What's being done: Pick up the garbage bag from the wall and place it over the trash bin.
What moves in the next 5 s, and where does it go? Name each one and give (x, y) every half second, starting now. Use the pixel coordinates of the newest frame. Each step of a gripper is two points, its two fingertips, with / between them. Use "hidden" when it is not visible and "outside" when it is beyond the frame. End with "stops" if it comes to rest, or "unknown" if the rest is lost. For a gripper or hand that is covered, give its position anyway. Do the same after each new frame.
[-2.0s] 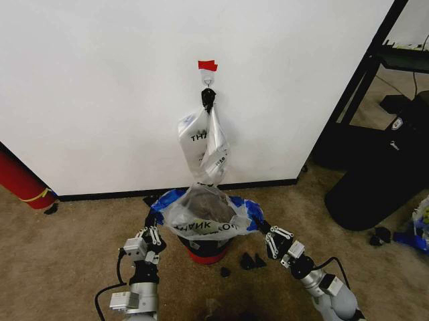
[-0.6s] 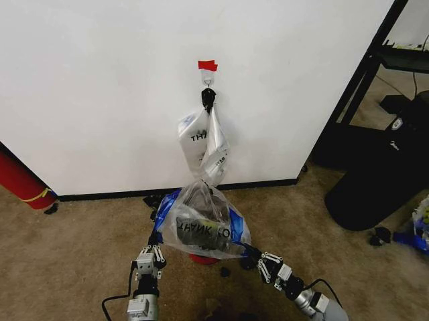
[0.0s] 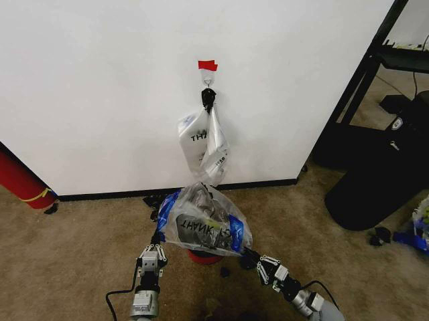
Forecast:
clear plastic bag with blue handles: (204, 221) (202, 221) (203, 225) (205, 227) (206, 231) (206, 234) stops
robot's left gripper: (157, 230)/(157, 230) (154, 224)/(154, 224) (154, 230)/(154, 230) (157, 230)/(157, 230) (158, 233)/(160, 234) (153, 233)/(169, 239) (149, 233)/(176, 246) (154, 197)/(185, 215) (165, 179)/(188, 199) (177, 171)/(191, 196) (191, 165)/(203, 188)
robot's right gripper: (246, 250)/(246, 250) (243, 254)/(243, 254) (241, 263)/(241, 263) (251, 239)/(251, 239) (252, 237)/(252, 237) (263, 242)/(256, 248) (270, 242)/(257, 265) (303, 188)/(279, 196) (312, 174)/(280, 179) (329, 171)/(291, 176) (329, 172)/(291, 175)

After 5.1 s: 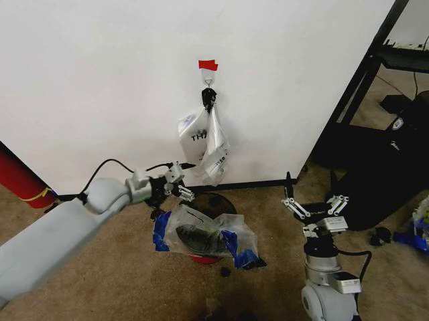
clear plastic bag with blue handles: (206, 235) (206, 235) (206, 235) (206, 235) (208, 234) (213, 236) (210, 235) (207, 227) (206, 230) (206, 236) (210, 235)
black trash bin with red base: (208, 227) (208, 227) (208, 227) (208, 227) (208, 227) (210, 228) (204, 225) (197, 222) (194, 228) (192, 236) (197, 236)
robot's left gripper: (195, 167)/(206, 188) (202, 180)/(209, 201) (194, 184)/(203, 202) (202, 188)/(208, 200) (203, 195)/(204, 197) (199, 203)/(199, 204) (184, 192)/(185, 193) (169, 201)/(169, 201) (163, 224)/(164, 223) (162, 236)/(163, 236) (171, 240)/(172, 239)
robot's right gripper: (328, 172)/(290, 176) (326, 175)/(291, 179) (295, 182)/(264, 199) (293, 186)/(263, 203) (292, 187)/(262, 204) (290, 188)/(260, 206) (283, 188)/(254, 206) (278, 188)/(249, 206) (277, 190)/(248, 209) stops

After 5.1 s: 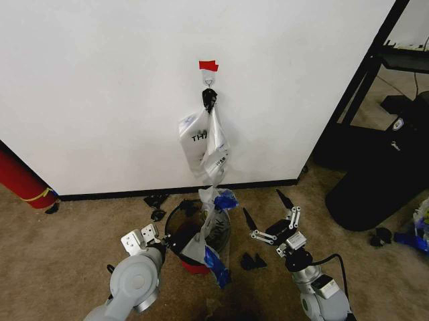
robot's left gripper: (171, 240)/(172, 240) (160, 232)/(173, 225) (147, 180)/(178, 184) (206, 169)/(230, 196) (229, 193)/(243, 221) (211, 196)/(224, 222) (204, 196)/(214, 221) (180, 198)/(196, 219) (173, 215)/(196, 226) (179, 213)/(203, 222) (178, 208)/(202, 217)
robot's right gripper: (275, 192)/(247, 210) (273, 194)/(245, 212) (307, 182)/(276, 191) (326, 181)/(293, 186) (319, 184)/(286, 190) (317, 187)/(284, 192) (315, 188)/(282, 194) (309, 191)/(278, 197) (286, 199)/(260, 208) (263, 211)/(242, 220) (252, 207)/(234, 213)

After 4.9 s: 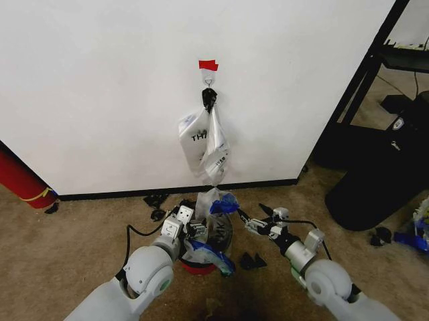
clear plastic bag with blue handles: (212, 233) (210, 231) (210, 231) (210, 231) (210, 230) (210, 228) (209, 228) (213, 230) (225, 221) (232, 215) (231, 213)
black trash bin with red base: (199, 237) (199, 237) (199, 237) (199, 237) (199, 237) (199, 237) (201, 238) (205, 239) (216, 229) (223, 222) (224, 221)
robot's left gripper: (181, 209)/(204, 218) (169, 207)/(193, 216) (169, 209)/(193, 216) (173, 207)/(197, 214) (170, 208)/(195, 215) (171, 208)/(195, 215) (171, 211)/(196, 218) (172, 210)/(198, 219) (176, 194)/(205, 206) (206, 186)/(229, 210) (214, 177)/(231, 201)
robot's right gripper: (256, 205)/(238, 210) (248, 214)/(232, 225) (247, 212)/(231, 222) (234, 220)/(216, 228) (229, 225)/(209, 230) (230, 225)/(218, 228) (225, 225)/(224, 225) (225, 224)/(225, 224) (245, 207)/(245, 207) (249, 206)/(249, 206) (247, 203)/(247, 203)

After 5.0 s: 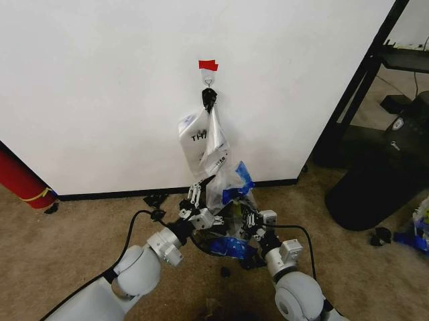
clear plastic bag with blue handles: (231, 213) (231, 213) (230, 213) (229, 213) (229, 213) (229, 212) (229, 210) (231, 208) (234, 206) (238, 205) (245, 204)
black trash bin with red base: (224, 221) (225, 221) (223, 221) (223, 220) (222, 220) (222, 219) (223, 218) (225, 214) (226, 210) (231, 205) (237, 203)
robot's left gripper: (214, 177)/(231, 201) (226, 181)/(238, 202) (231, 188)/(236, 197) (226, 187)/(232, 198) (229, 195)/(229, 195) (216, 188)/(216, 188) (200, 176)/(200, 176) (192, 177)/(192, 177) (193, 179)/(193, 180) (182, 179)/(191, 185) (163, 183)/(189, 191)
robot's right gripper: (247, 203)/(247, 203) (247, 201)/(246, 201) (245, 201)/(244, 201) (243, 199)/(243, 200) (244, 199)/(243, 199) (246, 200)/(246, 200) (249, 201)/(249, 201) (254, 196)/(253, 196) (254, 191)/(254, 191) (259, 193)/(259, 192) (268, 195)/(268, 195)

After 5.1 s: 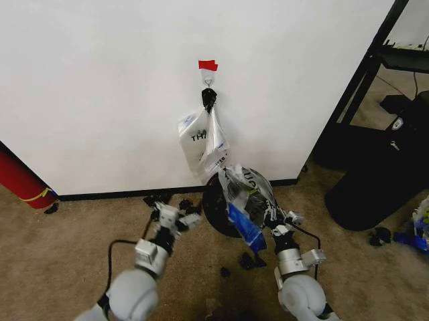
clear plastic bag with blue handles: (247, 203) (245, 204) (243, 205) (240, 205) (241, 203) (242, 202) (245, 205) (247, 203) (245, 202) (241, 201) (237, 201)
black trash bin with red base: (239, 203) (239, 203) (239, 203) (236, 203) (238, 202) (240, 200) (244, 203) (249, 200) (248, 200) (242, 201) (237, 201)
robot's left gripper: (175, 193)/(202, 201) (197, 204)/(223, 207) (210, 219)/(235, 219) (213, 222)/(234, 222) (219, 221)/(227, 221) (220, 222)/(220, 222) (213, 220)/(213, 220) (210, 221)/(210, 221) (205, 220)/(205, 220) (202, 214)/(202, 214) (197, 218)/(197, 219)
robot's right gripper: (267, 194)/(267, 194) (268, 194)/(267, 194) (267, 194)/(267, 194) (264, 193)/(264, 193) (265, 191)/(264, 192) (268, 190)/(268, 190) (272, 194)/(272, 194) (280, 193)/(280, 192) (277, 192)/(276, 191) (270, 196)/(270, 196) (266, 197)/(265, 197)

